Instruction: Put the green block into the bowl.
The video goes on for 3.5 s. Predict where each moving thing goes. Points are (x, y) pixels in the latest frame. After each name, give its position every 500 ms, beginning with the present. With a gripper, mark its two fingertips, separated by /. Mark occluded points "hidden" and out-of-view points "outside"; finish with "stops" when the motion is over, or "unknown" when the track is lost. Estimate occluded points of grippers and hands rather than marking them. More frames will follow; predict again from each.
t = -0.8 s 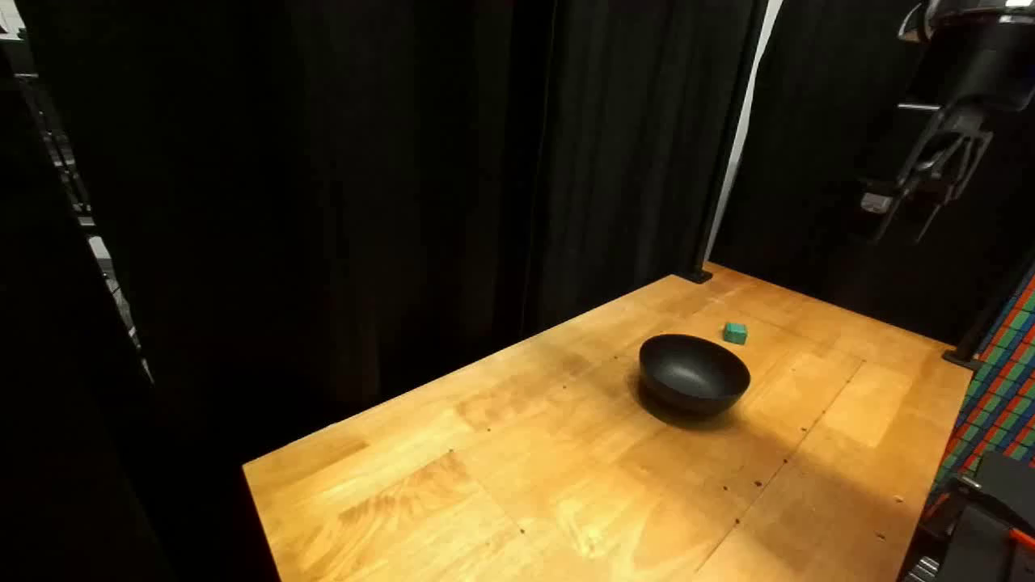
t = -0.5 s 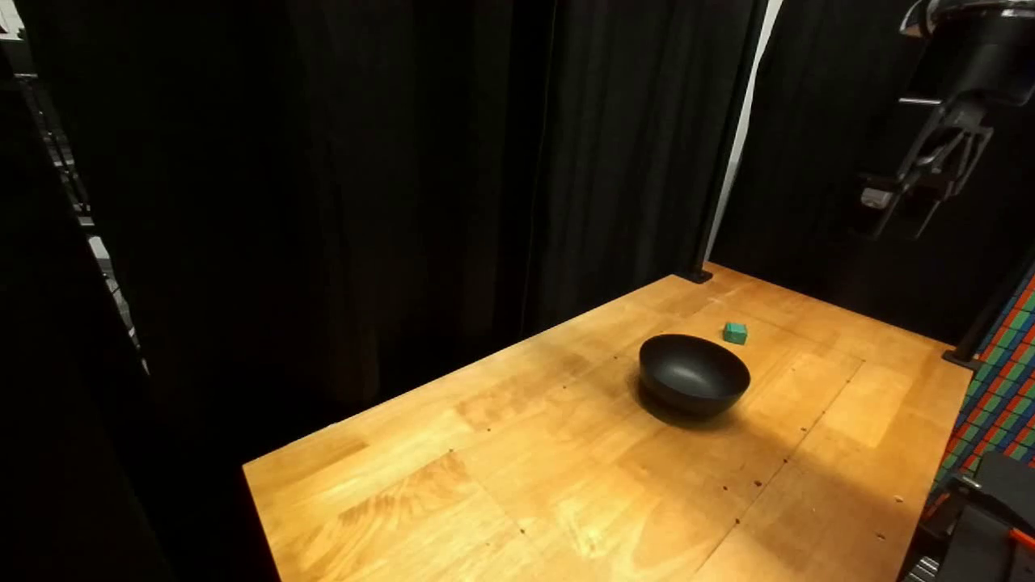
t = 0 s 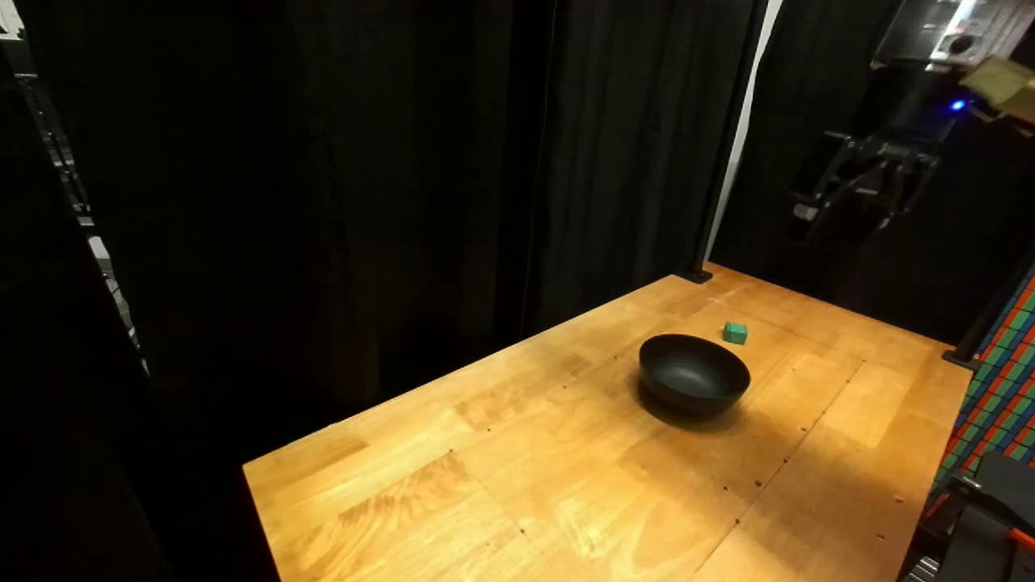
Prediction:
green block: (734, 333) (734, 333) (734, 333) (734, 333) (733, 332) (725, 315) (726, 340) (731, 378)
gripper: (853, 246)/(799, 242) (803, 270)/(746, 265) (767, 298)/(718, 291) (761, 324)/(714, 316) (745, 339)/(717, 333) (741, 324)/(720, 319) (735, 324)/(710, 317) (767, 365)/(721, 353)

